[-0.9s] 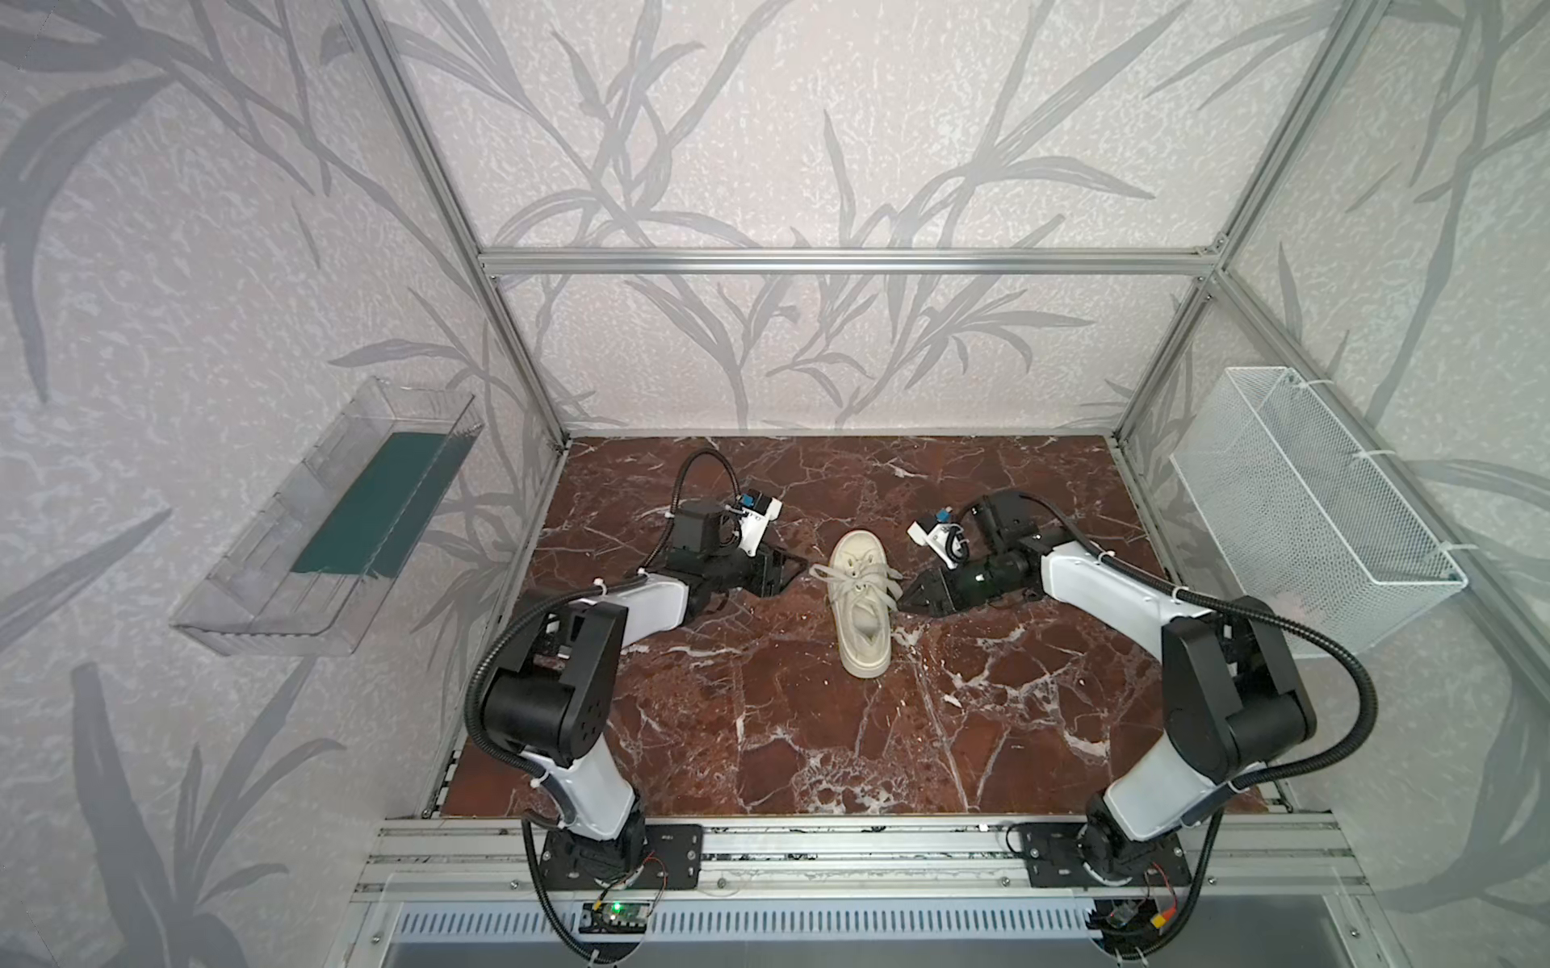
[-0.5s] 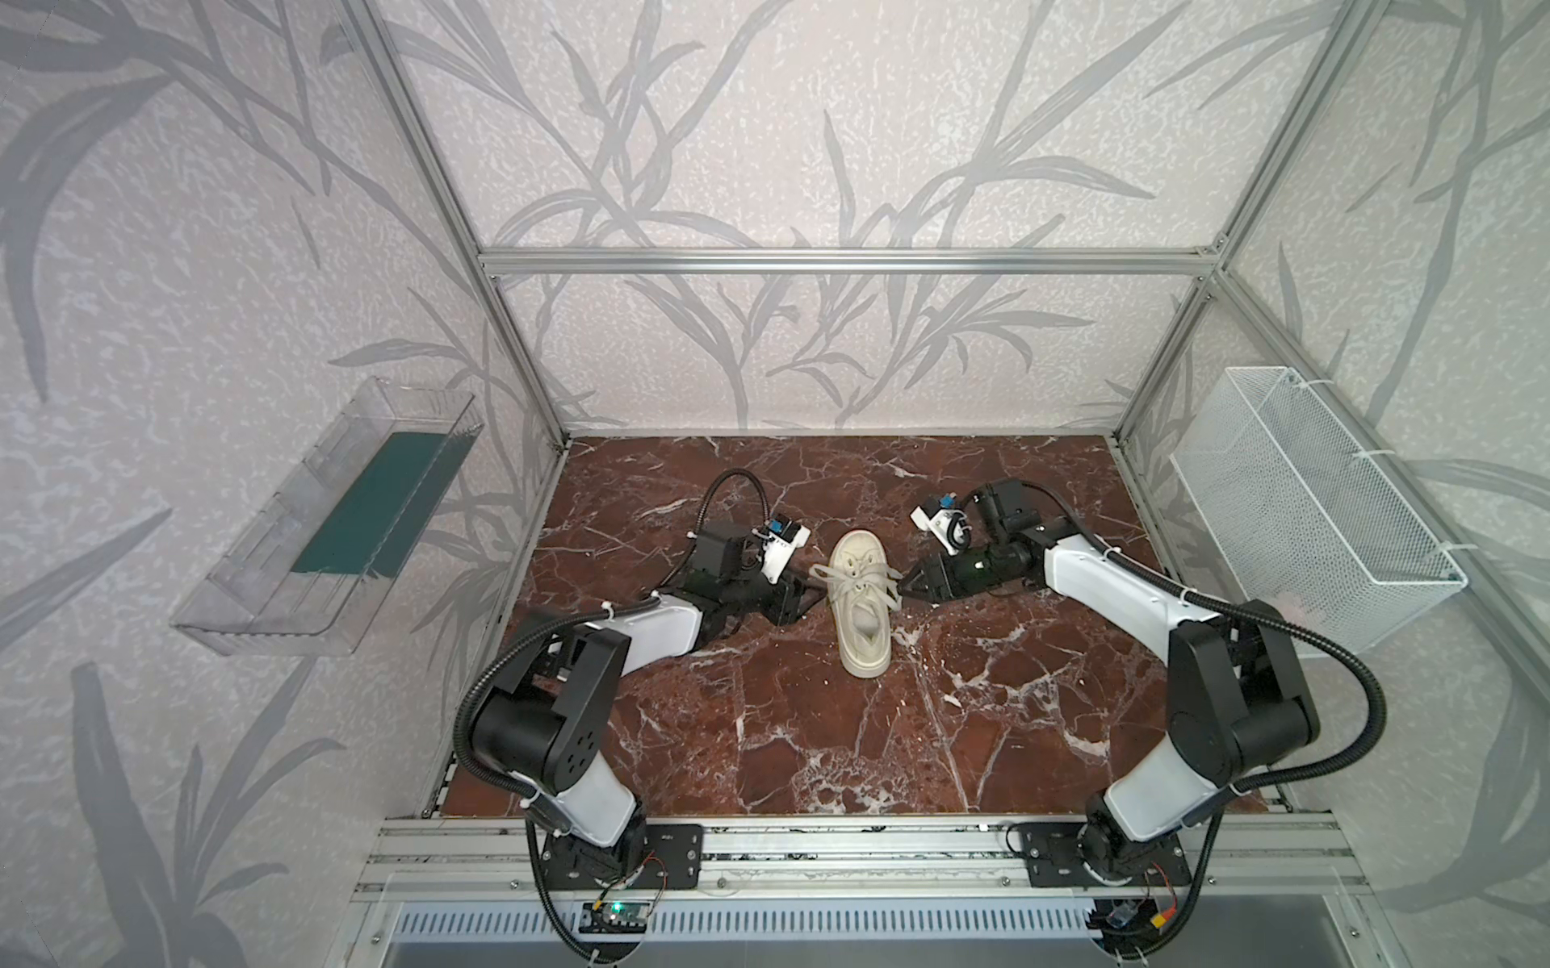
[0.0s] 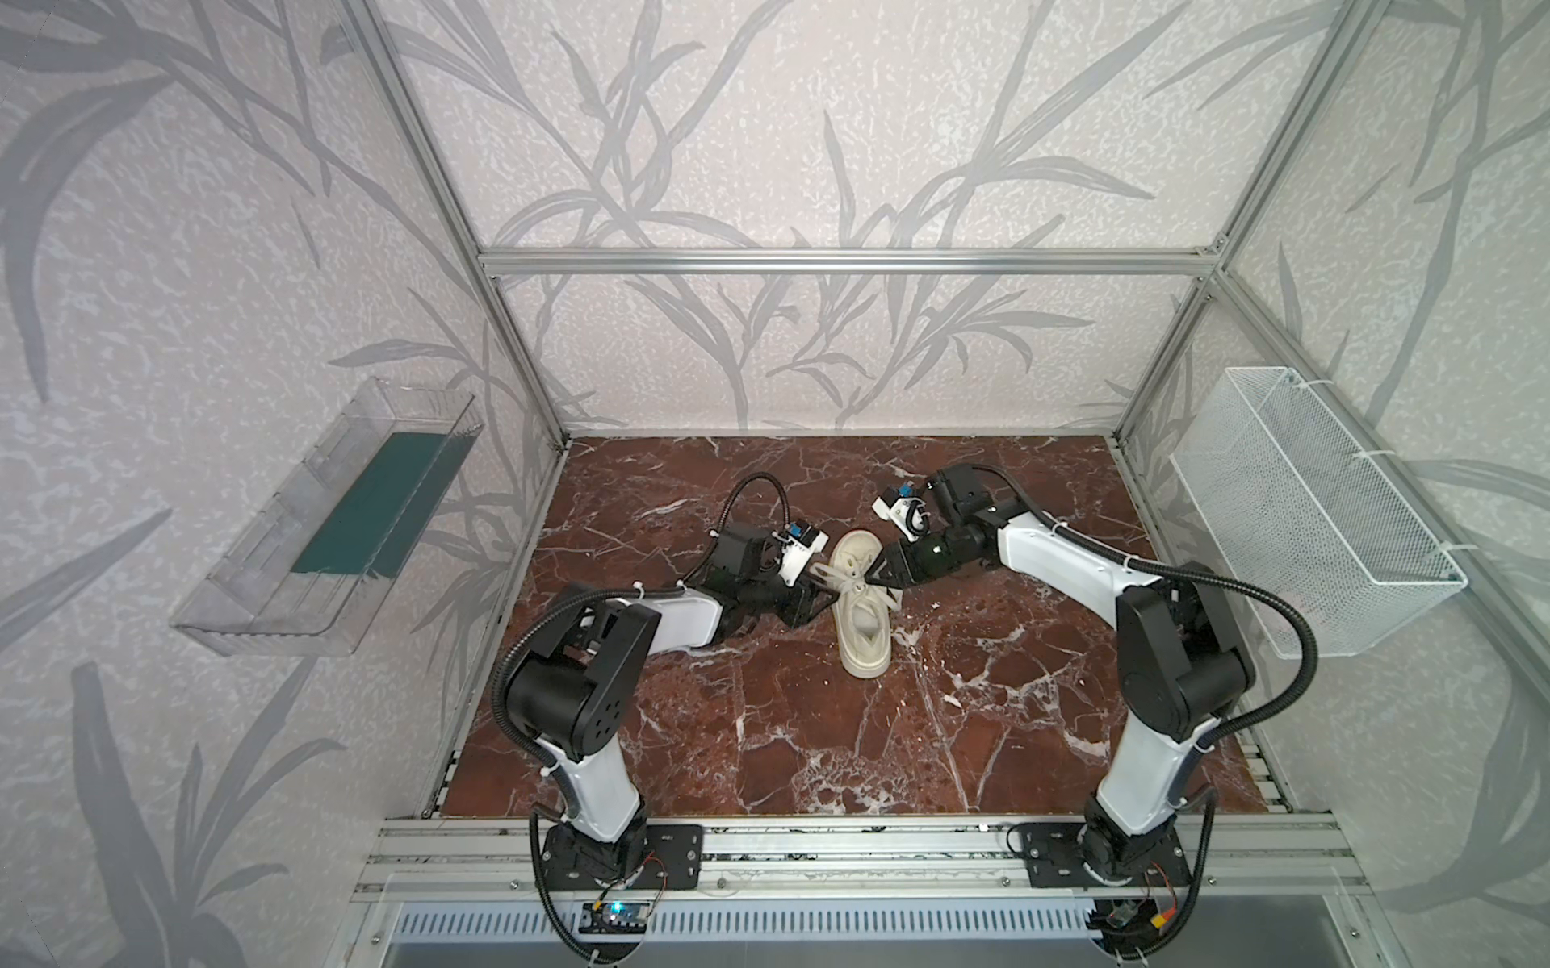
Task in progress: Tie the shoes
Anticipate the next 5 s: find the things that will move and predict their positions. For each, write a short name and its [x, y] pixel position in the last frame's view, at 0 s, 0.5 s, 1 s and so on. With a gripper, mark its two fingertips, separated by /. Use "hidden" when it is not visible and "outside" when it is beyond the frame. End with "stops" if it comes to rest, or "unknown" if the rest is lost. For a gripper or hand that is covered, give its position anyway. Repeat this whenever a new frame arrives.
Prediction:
robot's left gripper: [829, 586]/[842, 599] [841, 590]/[848, 598] [840, 590]/[848, 599] [836, 601]/[841, 606] [833, 603]/[833, 603] [824, 606]/[824, 606] [813, 602]/[813, 602] [805, 604]/[815, 612] [772, 574]/[815, 603] [678, 557]/[739, 573] [613, 577]/[678, 573]
robot's right gripper: [866, 579]/[879, 577] [852, 579]/[867, 576] [852, 584]/[867, 580] [852, 584]/[867, 580] [853, 584]/[867, 580] [854, 584]/[868, 580] [854, 583]/[869, 579] [852, 584]/[868, 580] [853, 566]/[896, 553] [950, 580]/[1008, 568] [1010, 579]/[1075, 576]

